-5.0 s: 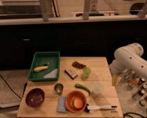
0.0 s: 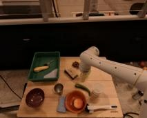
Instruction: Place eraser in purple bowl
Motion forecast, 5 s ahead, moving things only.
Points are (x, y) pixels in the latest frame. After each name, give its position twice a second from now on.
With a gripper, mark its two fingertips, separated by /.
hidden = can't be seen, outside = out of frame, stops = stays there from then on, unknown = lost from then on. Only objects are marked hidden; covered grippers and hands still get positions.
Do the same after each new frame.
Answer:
robot's right gripper: (82, 82)/(80, 68) (78, 82)/(76, 68) (77, 82)/(75, 69) (77, 83)/(75, 70) (77, 83)/(74, 71) (75, 82)/(74, 70) (73, 82)/(73, 70) (71, 81)/(72, 69) (70, 79)/(70, 73) (71, 75)/(71, 75) (71, 73)/(71, 73)

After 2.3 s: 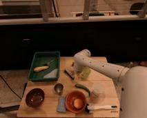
beige and black eraser: (71, 73) (71, 73) (71, 73) (71, 73) (71, 74) (70, 74) (68, 75) (65, 77) (62, 78) (59, 80) (56, 81)
robot's right gripper: (76, 83)/(74, 70) (74, 82)/(74, 70) (72, 81)/(73, 69) (70, 80)/(71, 71) (70, 76)/(70, 75) (71, 75)/(71, 74) (71, 71)/(71, 71) (70, 70)/(70, 69) (68, 71)/(68, 70) (63, 73)/(63, 72) (58, 76)/(57, 75)

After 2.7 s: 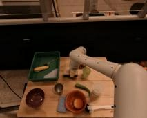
beige and black eraser: (70, 74) (67, 76) (64, 77) (61, 79) (58, 80) (55, 82) (52, 84) (49, 85) (46, 87) (43, 89) (40, 90)
robot's right gripper: (71, 73)/(71, 73) (71, 71)/(71, 70) (69, 70)/(69, 69) (66, 71)/(65, 70) (62, 74)/(61, 73) (56, 77)/(55, 76) (50, 80)/(50, 79) (45, 84)/(44, 83) (43, 86)/(42, 85) (42, 88)/(41, 88) (41, 89)/(40, 89)

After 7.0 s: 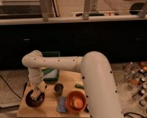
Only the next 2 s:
beige and black eraser: (37, 93) (34, 95) (31, 96) (31, 97) (35, 99)
robot's right gripper: (38, 93)/(37, 92) (36, 94)/(34, 94) (38, 95)/(26, 95) (40, 95)/(22, 94) (40, 94)/(22, 94)

